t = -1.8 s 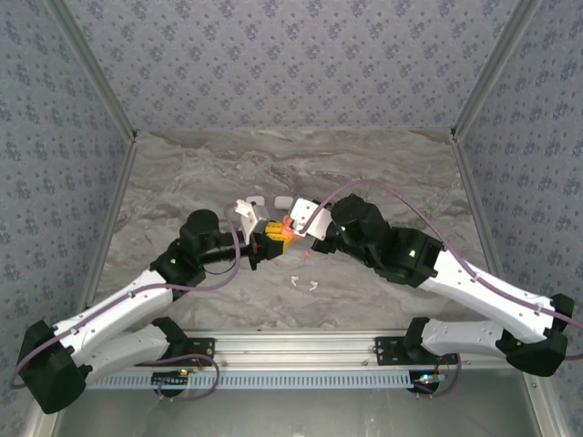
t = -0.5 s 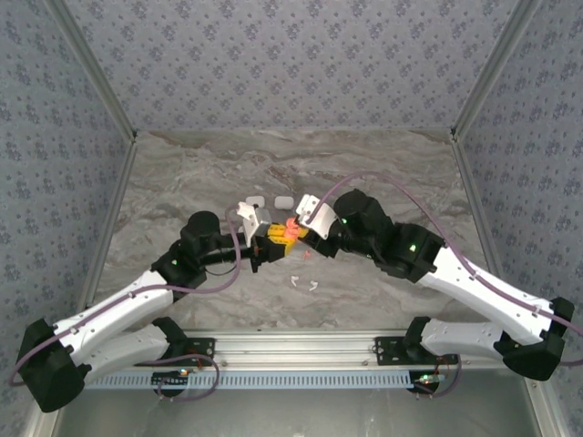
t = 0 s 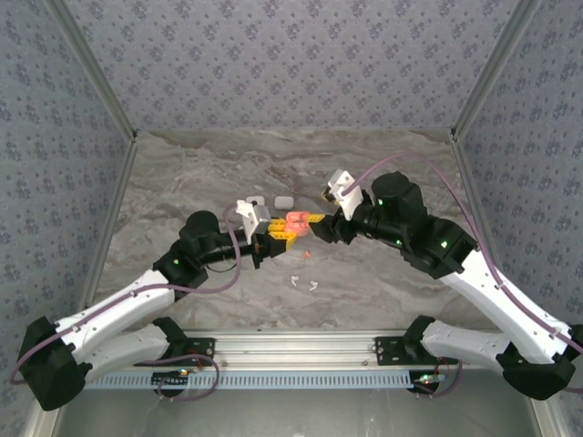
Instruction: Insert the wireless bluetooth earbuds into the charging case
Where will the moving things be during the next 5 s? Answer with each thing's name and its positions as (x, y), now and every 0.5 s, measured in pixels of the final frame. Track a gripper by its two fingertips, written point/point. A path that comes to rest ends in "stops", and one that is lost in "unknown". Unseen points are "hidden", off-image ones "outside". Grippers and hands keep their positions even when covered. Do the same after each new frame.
pink charging case: (297, 223) (295, 223) (293, 223) (287, 224) (283, 225) (283, 225) (284, 225) (290, 225) (299, 224) stops
pink earbud: hidden hidden (362, 219) (362, 219) (362, 219) (362, 219) (364, 218) (349, 214) (322, 208) (307, 215) (305, 218)
robot's left gripper: (293, 229)/(295, 234) (292, 229)/(294, 234) (289, 229)/(291, 234) (281, 231)/(283, 236) (279, 231)/(281, 236) (279, 232)/(281, 236) (279, 232)/(281, 237) (286, 229)/(289, 233) (295, 230)/(297, 234) stops
robot's right gripper: (309, 217)/(323, 197) (319, 208)/(337, 192) (353, 208)/(374, 205) (358, 212)/(373, 211) (356, 214)/(366, 214) (357, 216)/(364, 216) (359, 217)/(364, 217) (355, 200)/(360, 200) (323, 208)/(327, 205) (310, 213)/(314, 210) (310, 220)/(315, 217)

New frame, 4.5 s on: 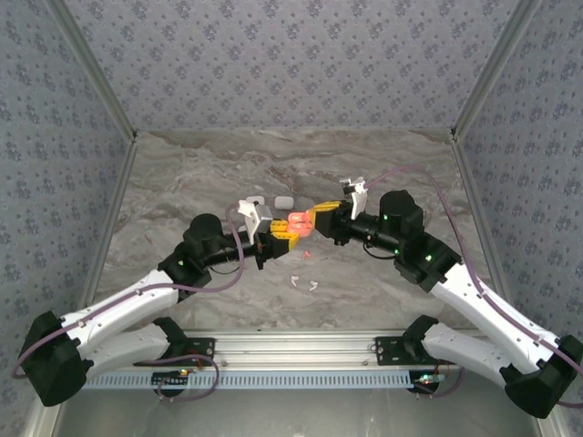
pink charging case: (300, 224) (299, 224) (299, 223) (299, 223) (278, 224) (266, 226) (264, 227) (264, 227) (265, 226) (275, 226) (284, 227)
pink earbud: (307, 215) (305, 218) (304, 222) (302, 225) (284, 226) (273, 229) (271, 229) (271, 229) (272, 229) (281, 228) (290, 229)
pink earbud: (306, 255) (306, 255) (306, 255) (306, 255) (306, 255) hidden hidden hidden hidden hidden (296, 213)
robot's left gripper: (296, 230)/(298, 235) (296, 230)/(298, 235) (296, 230)/(298, 235) (295, 229)/(297, 234) (271, 230)/(274, 234) (262, 234)/(265, 238) (261, 234)/(264, 238) (260, 234)/(264, 238) (261, 234)/(264, 238) (271, 232)/(274, 236) (282, 231)/(285, 235)
robot's right gripper: (310, 213)/(314, 210) (310, 220)/(315, 217) (307, 224)/(312, 221) (309, 222)/(322, 213) (317, 230)/(333, 229) (303, 253)/(317, 251) (302, 252)/(311, 250) (303, 253)/(310, 251) (305, 253)/(310, 252) (306, 215)/(312, 213) (294, 209)/(299, 205)

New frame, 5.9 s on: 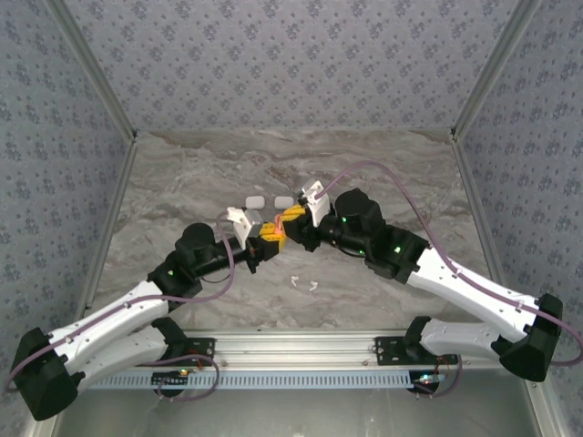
robot's left gripper: (283, 231)/(285, 235) (283, 231)/(285, 235) (283, 230)/(285, 235) (284, 228)/(287, 232) (287, 226)/(290, 230) (288, 226)/(290, 230) (285, 226)/(288, 230) (273, 229)/(277, 230) (284, 226)/(288, 225) (279, 227)/(291, 226) (265, 204)/(282, 204)
robot's right gripper: (281, 219)/(286, 214) (282, 221)/(287, 216) (280, 226)/(287, 218) (303, 210)/(321, 191) (283, 227)/(297, 211) (288, 230)/(299, 210) (307, 210)/(335, 198) (346, 218)/(379, 221) (346, 221)/(379, 226) (346, 223)/(378, 227) (335, 224)/(367, 223)

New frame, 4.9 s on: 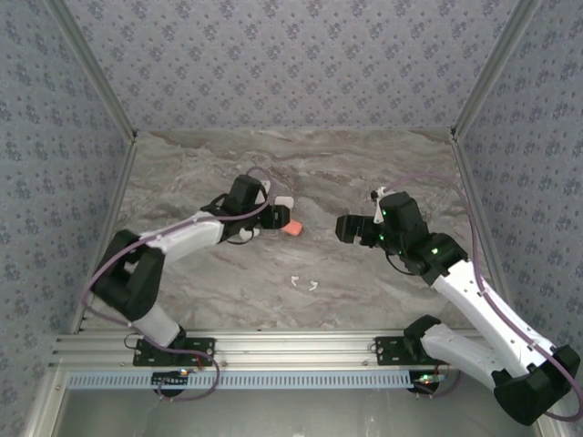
white charging case: (249, 231) (249, 231) (249, 231) (249, 231) (249, 231) (262, 214) (263, 216) (262, 217) (269, 217) (273, 219) (274, 221)
robot's left gripper: (272, 216)/(287, 216) (207, 210)/(231, 203) (180, 235)/(205, 219) (179, 238)/(204, 222) (181, 239)/(205, 224) (209, 222)/(225, 214) (247, 221)/(257, 219) (261, 218)/(264, 218) (267, 220)/(270, 222) (272, 223)/(275, 227) (273, 223)/(275, 227)
robot's right gripper: (341, 223)/(373, 225) (294, 236)/(313, 210) (261, 241)/(262, 211) (250, 241)/(247, 220) (254, 237)/(252, 225) (266, 220)/(267, 206) (262, 224)/(264, 209) (261, 224)/(263, 208) (279, 224)/(288, 195) stops

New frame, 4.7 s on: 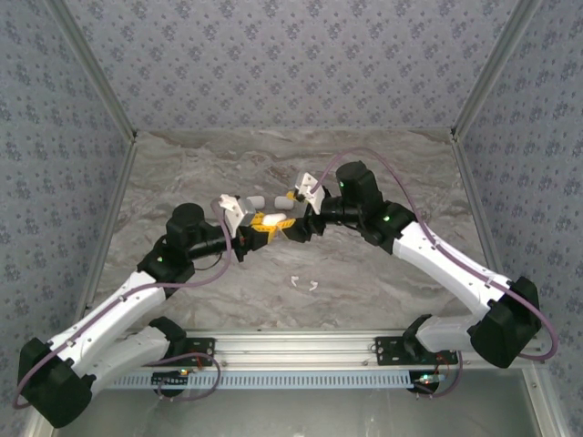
white charging case: (274, 220) (274, 222) (275, 229) (268, 230) (264, 230) (263, 230) (263, 230) (262, 230) (270, 234) (276, 236) (276, 235)
white earbud: (313, 285) (313, 285) (313, 285) (313, 285) (313, 285) (313, 285) hidden hidden hidden (298, 219) (288, 226)
robot's left gripper: (273, 223)/(275, 227) (273, 226)/(276, 230) (274, 232)/(276, 237) (266, 236)/(269, 240) (263, 234)/(266, 239) (262, 234)/(265, 239) (261, 235)/(265, 240) (261, 235)/(264, 239) (267, 239)/(269, 243) (275, 238)/(277, 243) (275, 238)/(277, 243)
robot's right gripper: (279, 223)/(289, 197) (282, 217)/(293, 192) (293, 210)/(309, 182) (319, 242)/(345, 234) (316, 278)/(334, 279) (310, 280)/(324, 282) (311, 282)/(320, 284) (312, 280)/(318, 280) (311, 230)/(316, 226) (295, 225)/(299, 219) (287, 228)/(291, 221)

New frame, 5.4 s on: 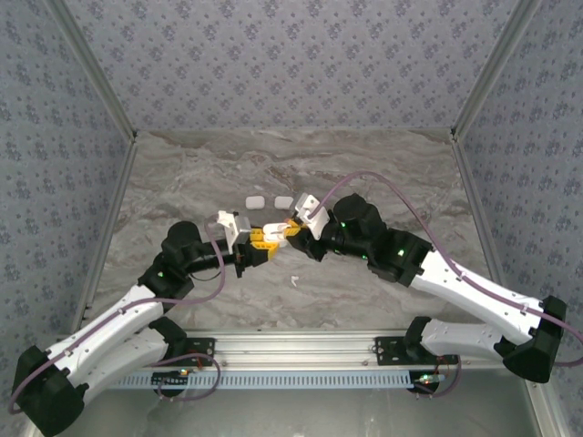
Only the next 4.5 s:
white charging case: (276, 235) (276, 235) (268, 225) (243, 225) (236, 226) (236, 226) (236, 226) (236, 227) (247, 229) (263, 232)
white earbud: (284, 232) (282, 238) (275, 227) (251, 226) (245, 227) (244, 227) (244, 227) (244, 228) (254, 230) (271, 234)
white earbud: (294, 280) (294, 280) (294, 280) (294, 280) (294, 280) (294, 280) hidden hidden hidden (273, 229)
robot's left gripper: (276, 238)/(277, 243) (276, 238)/(277, 243) (267, 229)/(270, 234) (243, 230)/(248, 234) (238, 231)/(242, 235) (238, 231)/(242, 235) (238, 232)/(242, 235) (237, 232)/(242, 235) (244, 234)/(248, 237) (264, 238)/(267, 242)
robot's right gripper: (286, 231)/(290, 224) (283, 238)/(289, 227) (300, 222)/(315, 209) (299, 262)/(314, 258) (282, 272)/(294, 267) (286, 280)/(297, 275) (289, 283)/(298, 278) (290, 283)/(296, 280) (292, 258)/(298, 255) (280, 226)/(285, 222)

